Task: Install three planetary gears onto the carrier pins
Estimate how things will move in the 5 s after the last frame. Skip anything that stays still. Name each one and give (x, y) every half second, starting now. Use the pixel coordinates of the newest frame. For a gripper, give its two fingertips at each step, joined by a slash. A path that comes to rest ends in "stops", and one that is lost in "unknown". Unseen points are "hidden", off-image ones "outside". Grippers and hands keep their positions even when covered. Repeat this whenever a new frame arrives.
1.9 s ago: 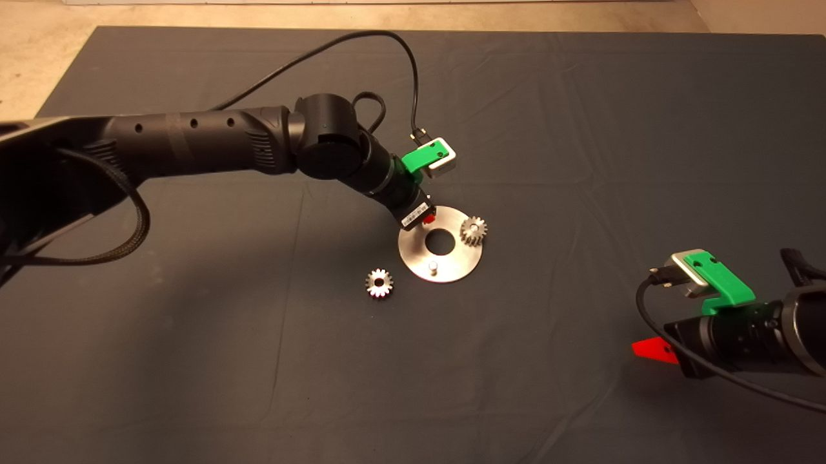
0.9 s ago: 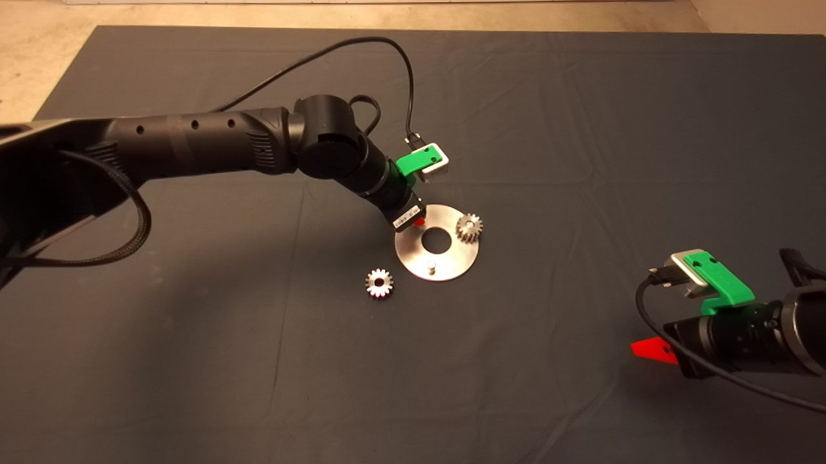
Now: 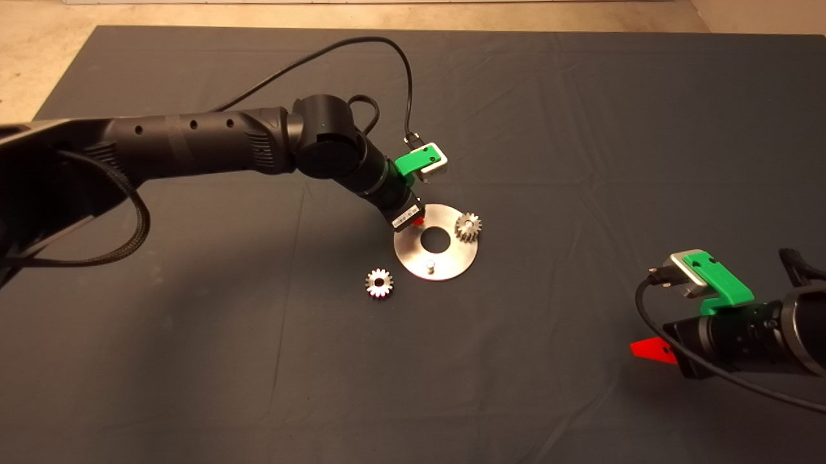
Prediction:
robot's left gripper: (409, 206)/(415, 215) (408, 205)/(417, 218) (406, 203)/(418, 220) (396, 205)/(409, 224) (377, 232)/(391, 256) (368, 276)/(384, 303) (370, 251)/(387, 278) (378, 262)/(394, 288) (378, 273)/(393, 297) (373, 262)/(388, 285) (374, 272)/(388, 295)

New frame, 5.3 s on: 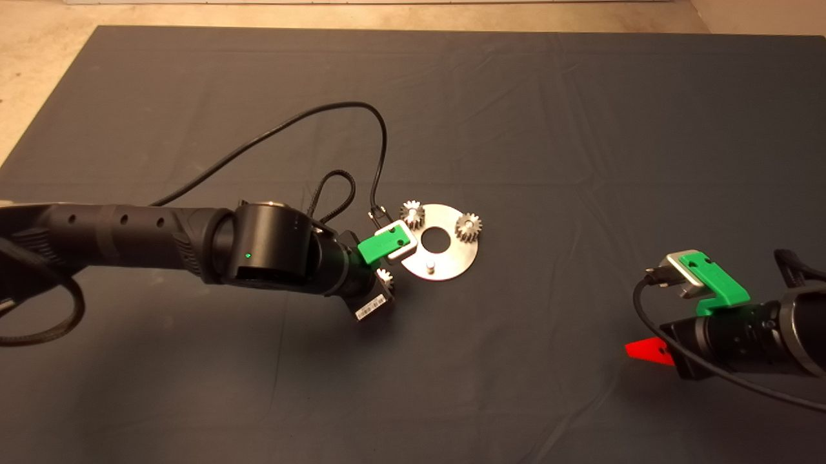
small silver gear: (379, 284) (379, 284) (379, 284) (379, 284) (379, 284) (379, 284) (380, 284) (381, 284) (382, 285) (388, 280) (403, 271)
robot's left gripper: (373, 271)/(388, 295) (375, 270)/(392, 296) (377, 271)/(393, 296) (377, 274)/(394, 299) (376, 276)/(393, 301) (376, 277)/(391, 298) (378, 278)/(389, 295) (378, 279)/(389, 294) (379, 279)/(388, 293) (384, 267)/(392, 280) (402, 273)/(410, 286)

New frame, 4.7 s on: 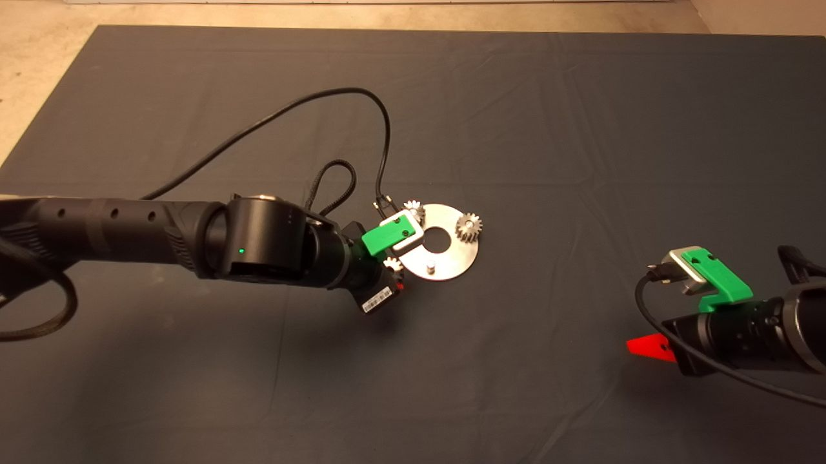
small silver gear: (390, 271) (414, 272) (416, 266) (421, 262) (423, 259) (429, 260) (433, 260) stops
robot's left gripper: (388, 267)/(396, 279) (410, 273)/(417, 286) (410, 264)/(418, 276) (420, 261)/(427, 273) (421, 256)/(428, 268) (429, 256)/(436, 268) (432, 256)/(439, 267) stops

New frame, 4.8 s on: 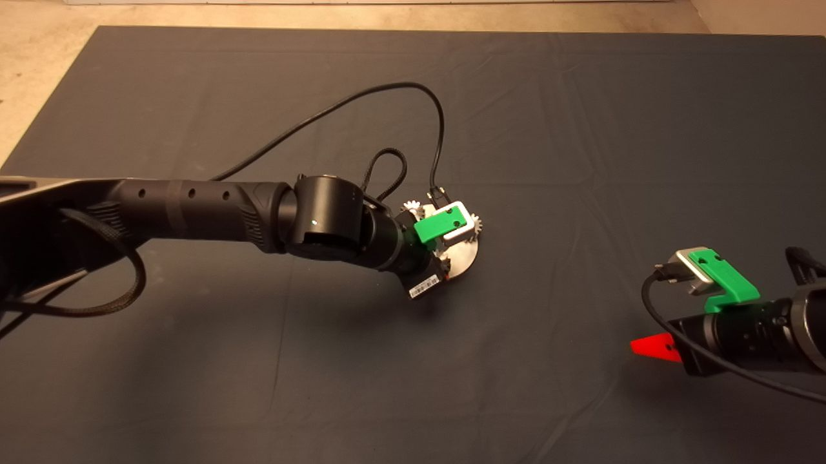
robot's left gripper: (436, 260)/(442, 271) (436, 260)/(442, 271) (436, 259)/(442, 271) (434, 258)/(440, 270) (430, 254)/(436, 266) (430, 254)/(436, 266) (430, 255)/(437, 267) (430, 254)/(437, 268) (429, 252)/(438, 270) (428, 250)/(439, 271) (407, 259)/(420, 282)

